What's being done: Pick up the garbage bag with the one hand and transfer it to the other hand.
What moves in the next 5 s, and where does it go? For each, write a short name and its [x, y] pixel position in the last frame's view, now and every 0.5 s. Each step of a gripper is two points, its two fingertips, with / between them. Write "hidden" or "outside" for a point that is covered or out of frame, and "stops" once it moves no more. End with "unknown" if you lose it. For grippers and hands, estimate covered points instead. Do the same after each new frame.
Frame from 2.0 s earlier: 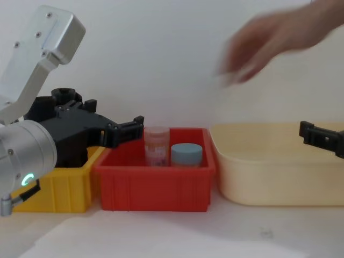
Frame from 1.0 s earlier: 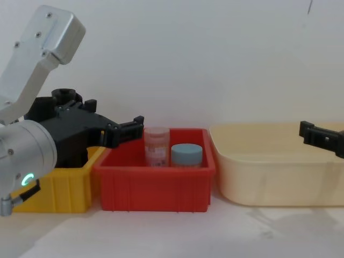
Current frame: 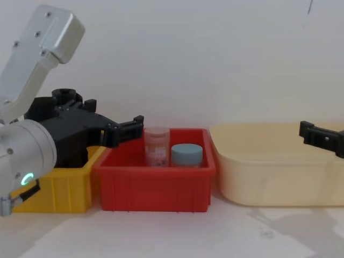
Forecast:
black garbage bag roll: [47, 149] [47, 149] [47, 149] [47, 149] [47, 149] [47, 149] [48, 141] [52, 101] [65, 62] [111, 32] [154, 33]
robot's left gripper: [99, 104]/[143, 121] [75, 113]/[120, 128] [33, 115]/[79, 125] [23, 107]/[67, 114] [36, 107]/[76, 113] [38, 115]/[76, 121] [46, 118]/[68, 122] [50, 94]/[66, 97] [60, 23]/[75, 23] outside [157, 2]/outside

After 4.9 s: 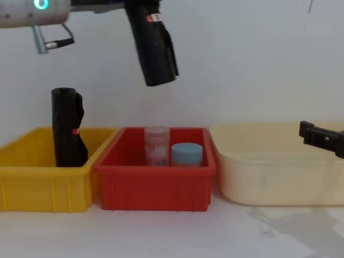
black garbage bag roll: [150, 31] [171, 41] [180, 46] [182, 47] stops
robot's left gripper: outside [177, 13]/[188, 10] [184, 17]/[196, 14] [187, 18]/[198, 15] stops
robot's right gripper: [302, 125]/outside [299, 124]/outside [269, 122]/[312, 113] [240, 116]/[280, 107] [224, 112]/[263, 104] [211, 100]/[250, 93] [209, 97]/[248, 91] [200, 88]/[240, 83] [194, 76]/[234, 72] [183, 78]/[223, 74] [171, 72]/[211, 68]

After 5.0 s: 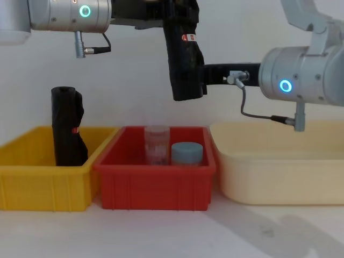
black garbage bag roll: [184, 48] [184, 48] [183, 48] [182, 47] [191, 49] [206, 52] [221, 55] [255, 67] [266, 140] [267, 143] [268, 143]
robot's left gripper: [187, 19]/[199, 16] [187, 19]/[199, 16] [187, 19]/[199, 16] [187, 19]/[198, 16] [187, 19]/[198, 16] [183, 20]/[204, 14] [170, 14]/[202, 2] [157, 6]/outside [130, 11]/outside [118, 14]/[153, 2] [115, 14]/[150, 2]
robot's right gripper: [171, 72]/[211, 68] [161, 74]/[200, 70] [155, 74]/[193, 70] [160, 73]/[183, 71] [160, 73]/[181, 71] [167, 73]/[187, 72] [198, 82]/[218, 82] [231, 92]/[251, 93] [244, 94]/[277, 96] [247, 95]/[285, 96] [242, 69]/[281, 70]

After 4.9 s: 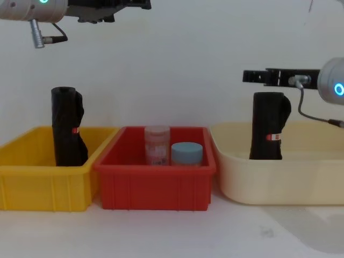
robot's right gripper: [245, 75]/[284, 76] [217, 67]/[257, 66] [165, 110]/[207, 101] [138, 125]/[181, 115] [139, 122]/[179, 111] [150, 129]/[186, 114] [155, 137]/[188, 119] [155, 144]/[188, 127] [163, 154]/[194, 137] [169, 158]/[199, 140] [170, 149]/[190, 138]

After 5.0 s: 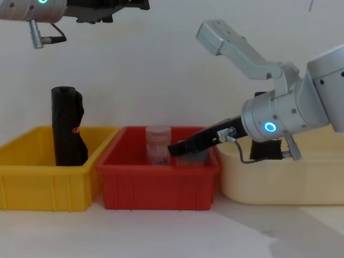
black garbage bag roll: [268, 143] [268, 143] [268, 143] [268, 143] [277, 146] [284, 154] [287, 163] [290, 172] stops
toothpick jar with blue lid: [191, 168] [189, 161] [194, 136] [218, 115] [256, 117] [274, 130] [276, 141] [278, 152] stops
robot's left gripper: [114, 14]/[149, 3] [114, 14]/[149, 3] [114, 14]/[149, 3] [114, 14]/[149, 3] [114, 14]/[149, 3] [114, 14]/[149, 3] [114, 14]/[149, 3] [114, 14]/[149, 3] [127, 21]/[161, 9] [153, 39]/[184, 25] [170, 54]/[199, 40]
robot's right gripper: [170, 149]/[190, 138] [168, 140]/[189, 131] [172, 118]/[193, 111] [197, 83]/[219, 79] [242, 93]/[263, 90] [266, 110]/[289, 107] [254, 92]/[288, 91] [244, 52]/[281, 55] [231, 38]/[273, 40] [226, 37]/[270, 40] [224, 36]/[269, 40]

